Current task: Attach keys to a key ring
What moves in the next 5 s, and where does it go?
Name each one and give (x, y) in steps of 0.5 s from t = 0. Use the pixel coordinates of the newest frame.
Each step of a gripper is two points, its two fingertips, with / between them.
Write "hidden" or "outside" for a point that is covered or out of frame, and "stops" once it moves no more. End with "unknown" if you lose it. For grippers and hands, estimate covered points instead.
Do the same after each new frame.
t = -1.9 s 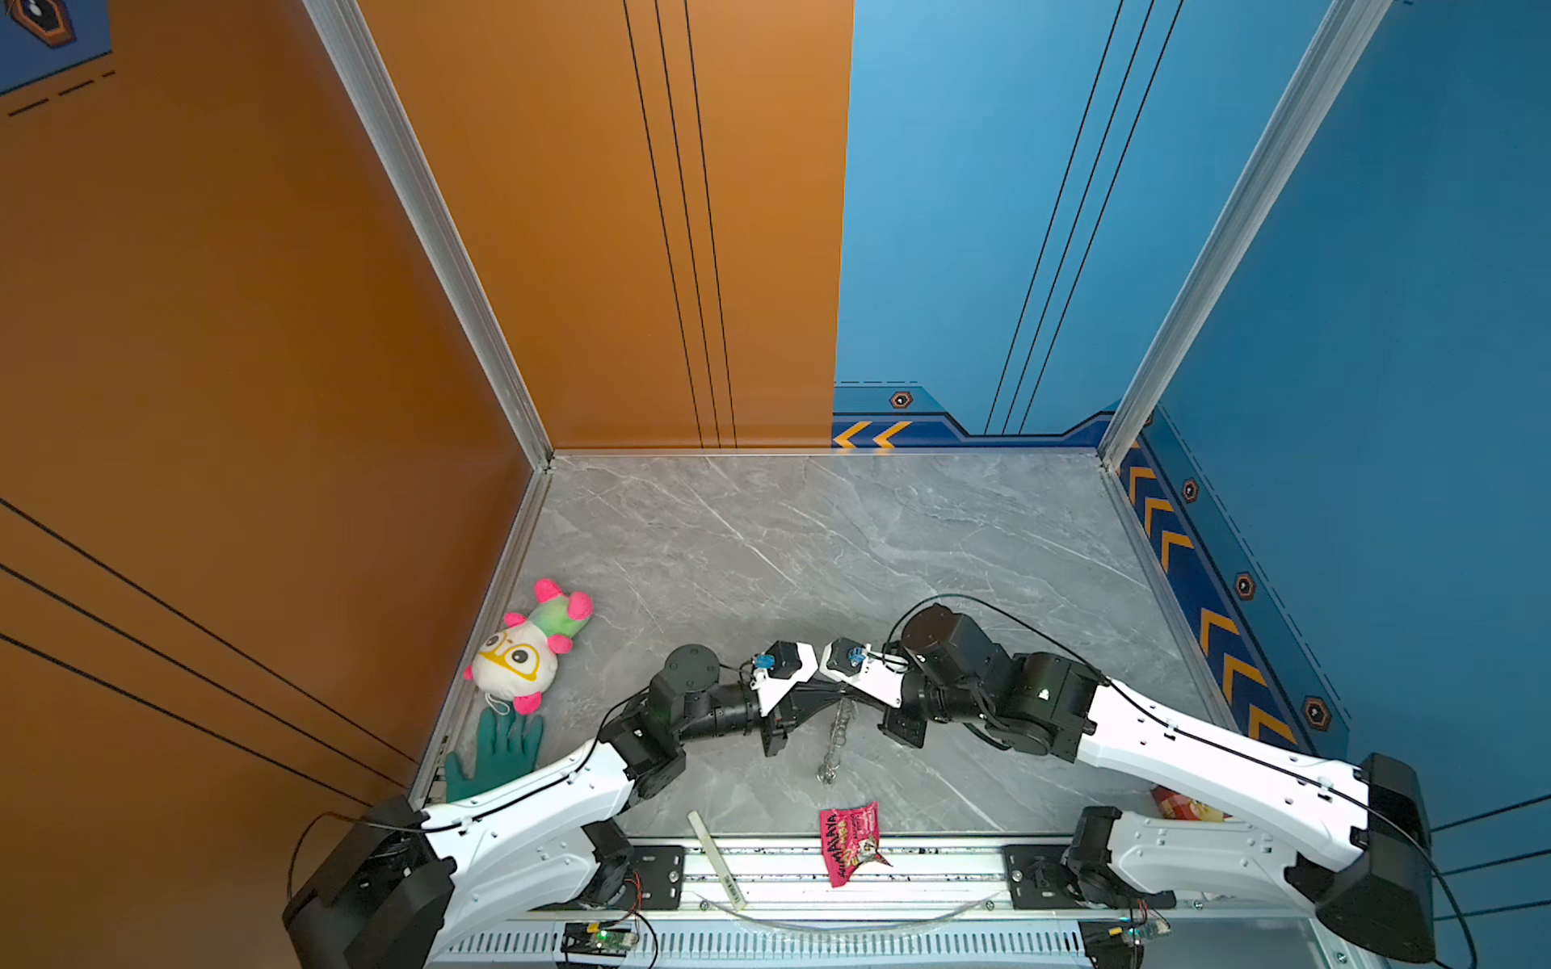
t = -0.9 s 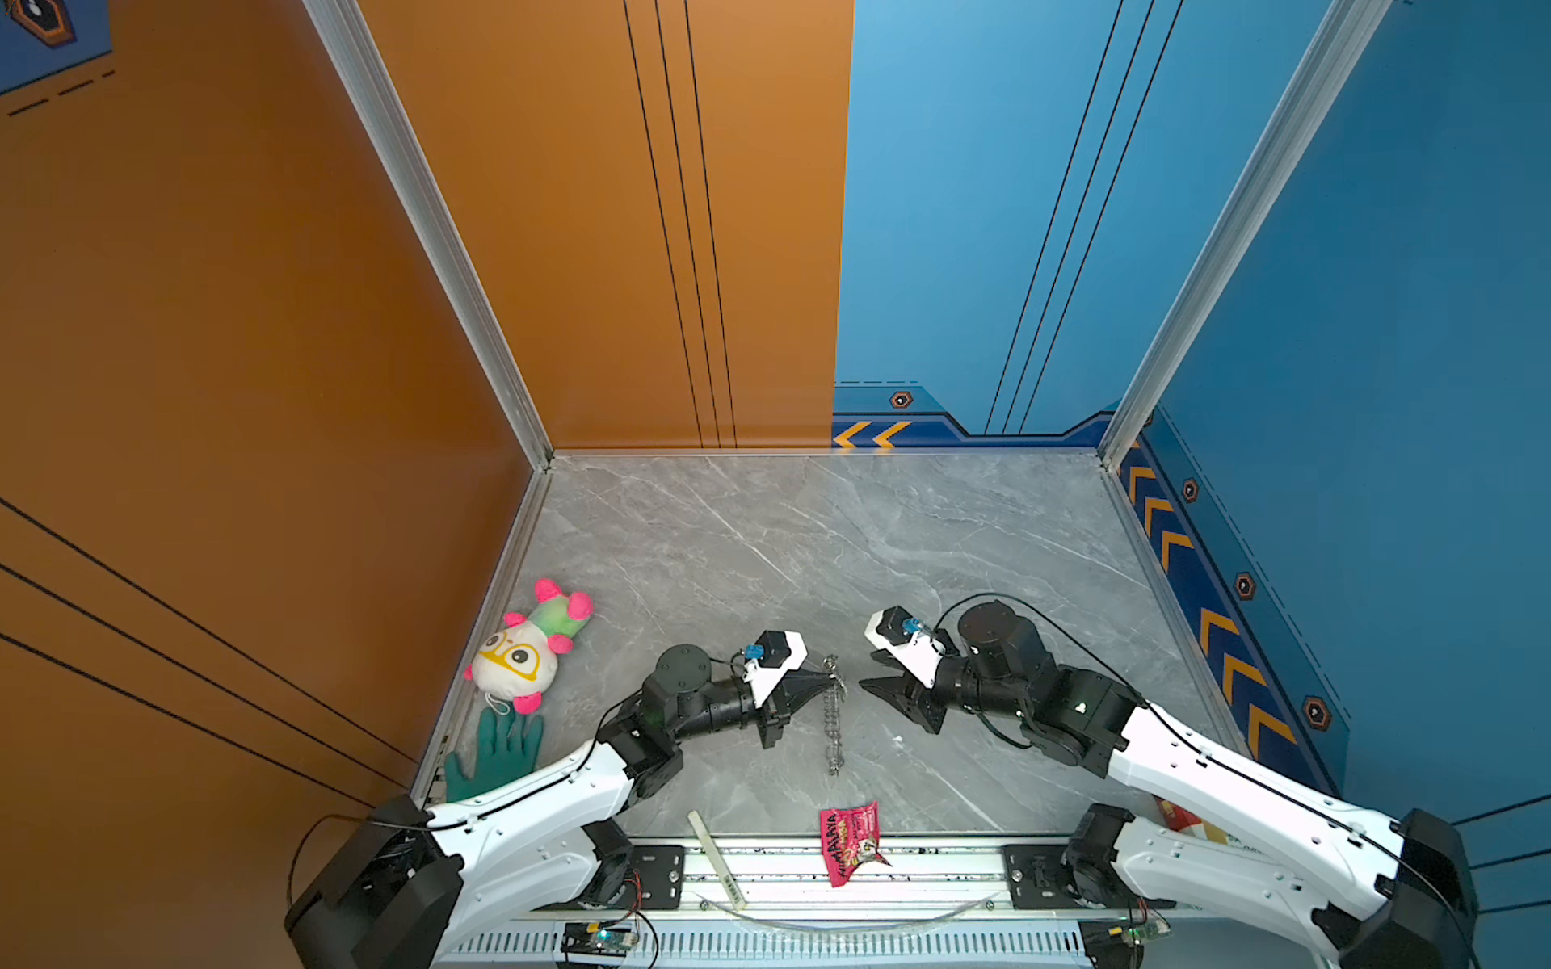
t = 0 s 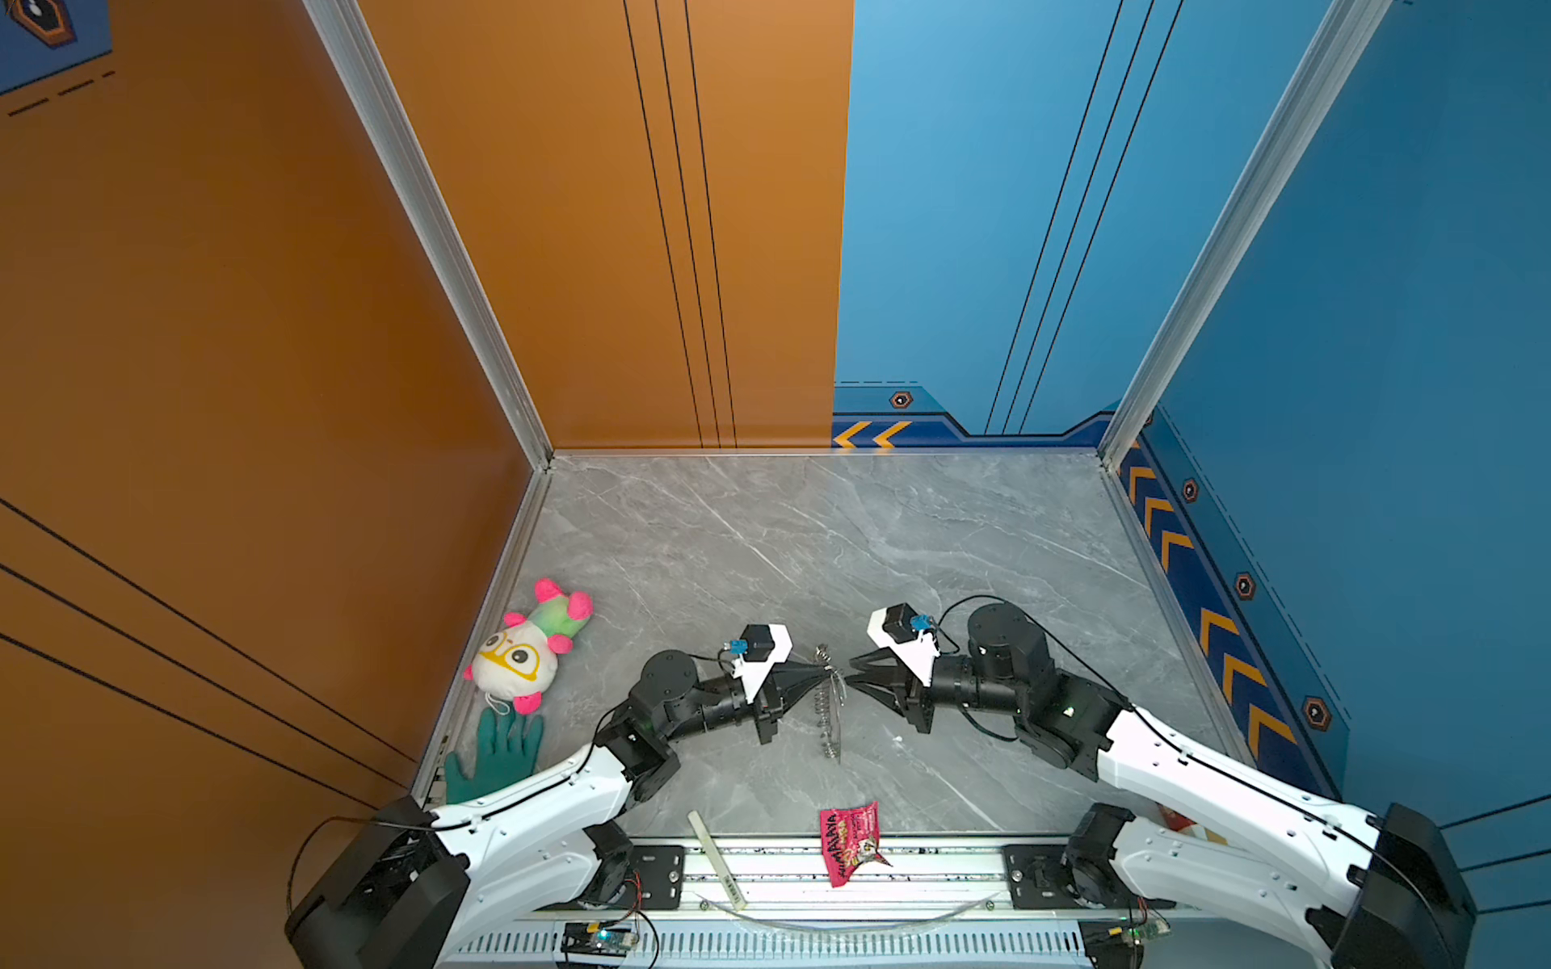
metal key ring holder with small rings: (826, 705) (832, 711) (834, 717) (834, 724) (836, 729) (834, 736) (831, 718) (831, 710) stops
robot's right gripper: (847, 679)/(851, 665) (845, 683)/(847, 672) (841, 684)/(841, 680) (840, 686)/(840, 685) (842, 694)/(842, 693) (841, 697)/(841, 696) (850, 689)/(855, 666) (851, 672)/(857, 654) (842, 688)/(846, 668) stops

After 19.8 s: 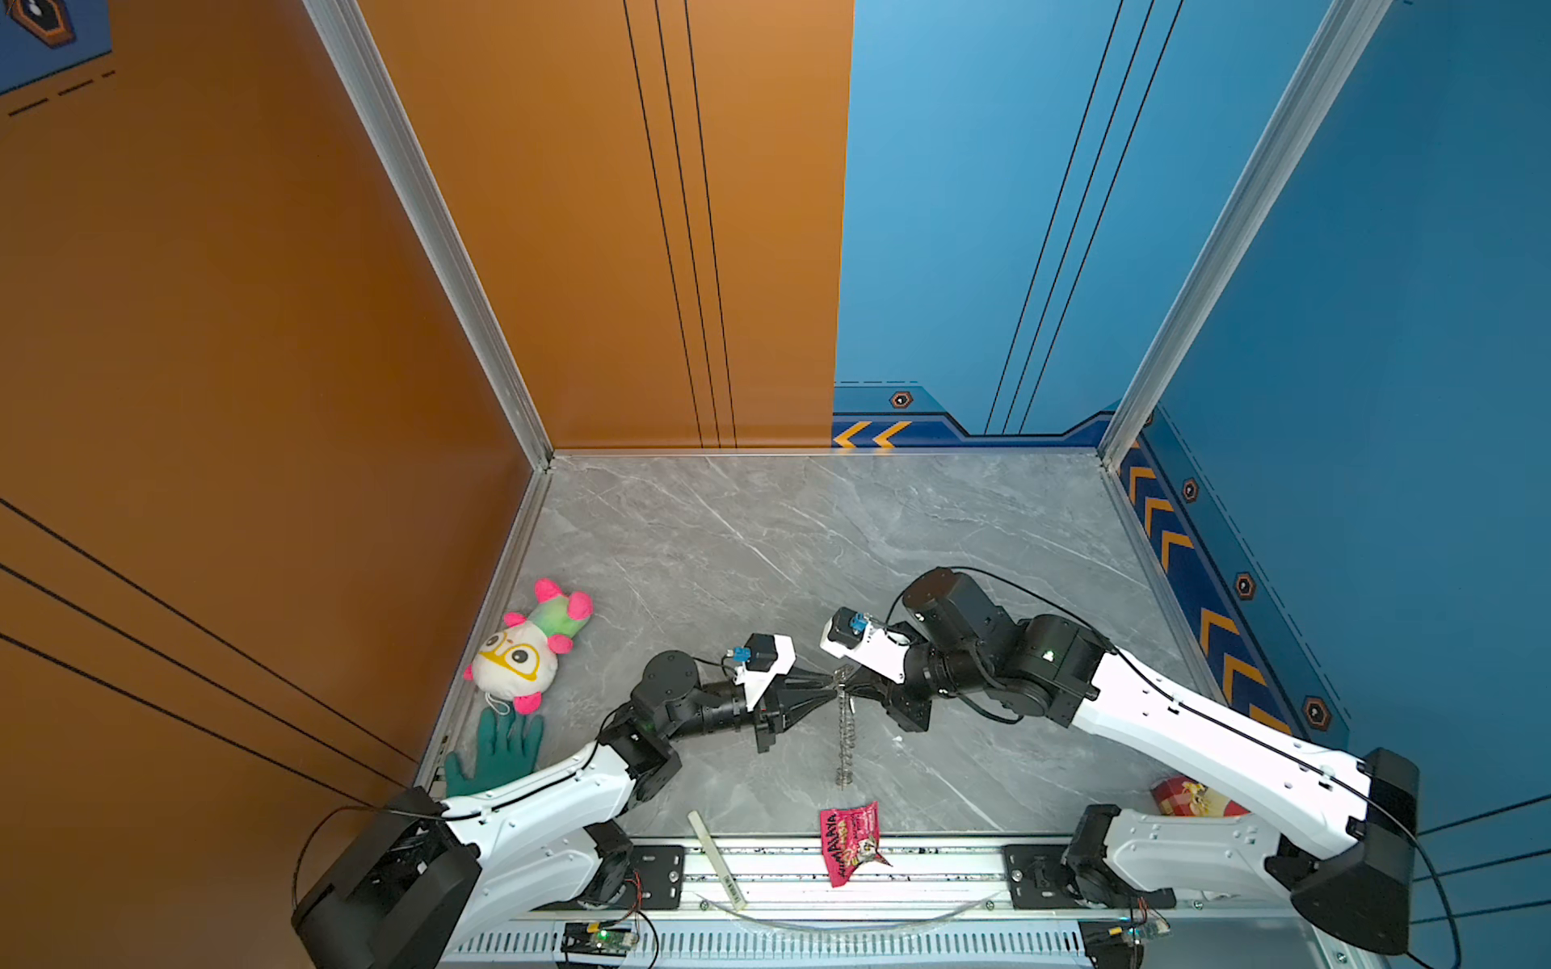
metal key ring holder with small rings: (843, 727) (845, 728) (839, 728) (834, 719) (834, 711) (832, 711) (830, 715) (830, 716) (827, 717) (819, 717) (817, 700)

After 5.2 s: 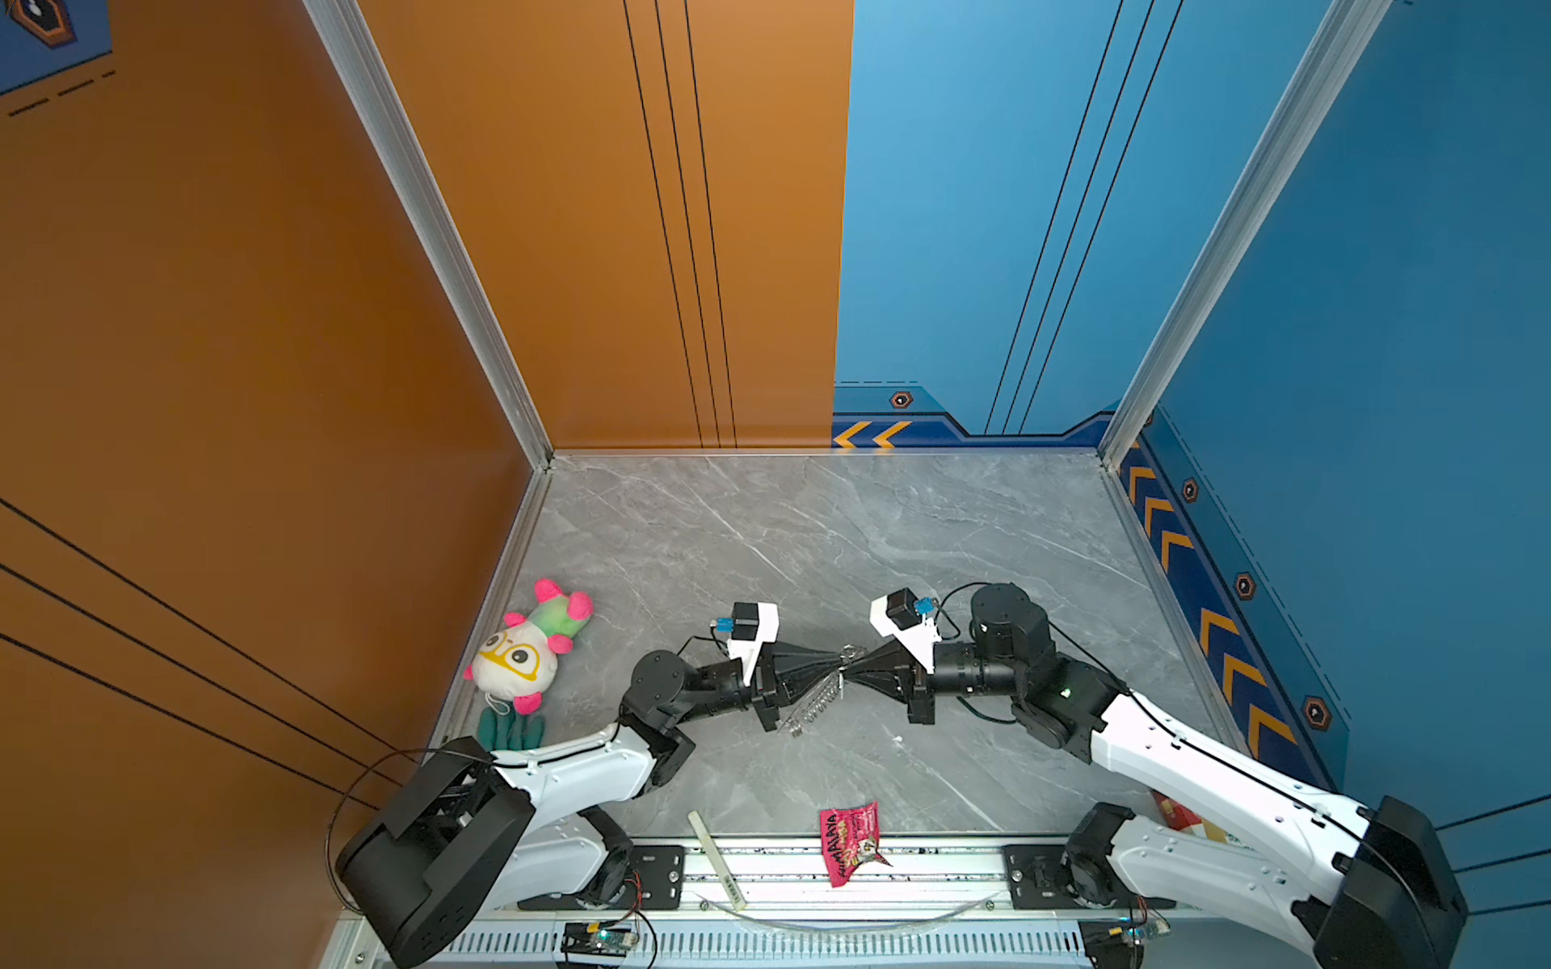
metal key ring holder with small rings: (817, 693) (821, 686) (815, 688) (846, 708) (851, 704) (838, 703) (850, 709) (846, 712) (848, 721) stops
robot's left gripper: (841, 661)/(841, 661) (846, 656)/(846, 657) (847, 655)/(847, 655) (854, 672)/(854, 672) (851, 662)/(851, 662) (850, 660)/(851, 661) (852, 666)/(852, 666) (843, 658)/(848, 680) stops
robot's right gripper: (845, 672)/(845, 671) (846, 663)/(848, 656) (849, 656)/(853, 645) (846, 651)/(852, 640) (867, 648)/(875, 633) (857, 674)/(861, 658) (857, 669)/(857, 668) (865, 669)/(865, 668) (862, 689)/(862, 688) (858, 691)/(858, 690) (861, 680)/(866, 663)

